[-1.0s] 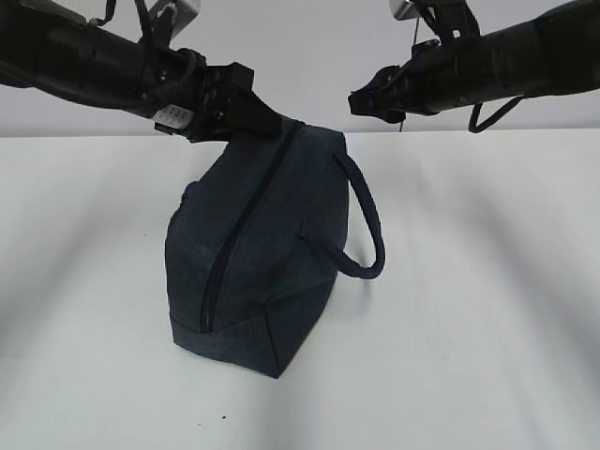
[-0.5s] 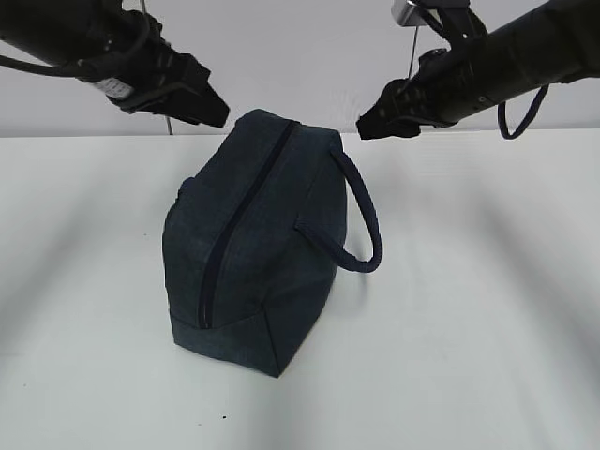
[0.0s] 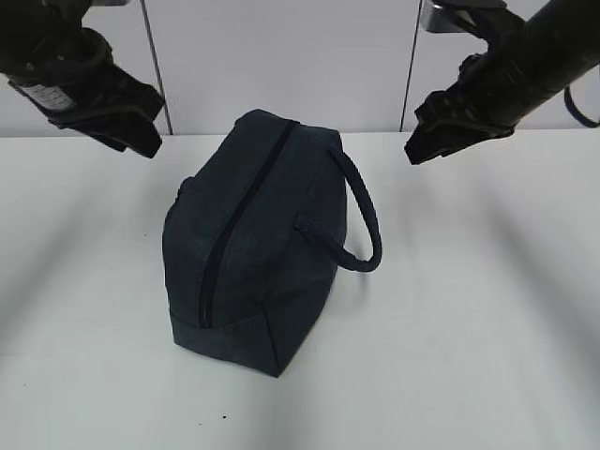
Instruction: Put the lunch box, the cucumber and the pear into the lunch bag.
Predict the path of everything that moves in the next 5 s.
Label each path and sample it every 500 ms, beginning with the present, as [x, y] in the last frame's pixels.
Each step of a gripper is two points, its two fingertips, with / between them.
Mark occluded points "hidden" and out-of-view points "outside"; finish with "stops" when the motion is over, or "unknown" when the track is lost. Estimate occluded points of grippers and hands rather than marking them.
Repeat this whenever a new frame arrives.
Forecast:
robot's left gripper: [137, 146]/[158, 150] [63, 143]/[89, 149] outside/[25, 125] outside stops
robot's right gripper: [410, 156]/[435, 149] [478, 148]/[507, 142] [540, 113]/[572, 105] outside outside stops

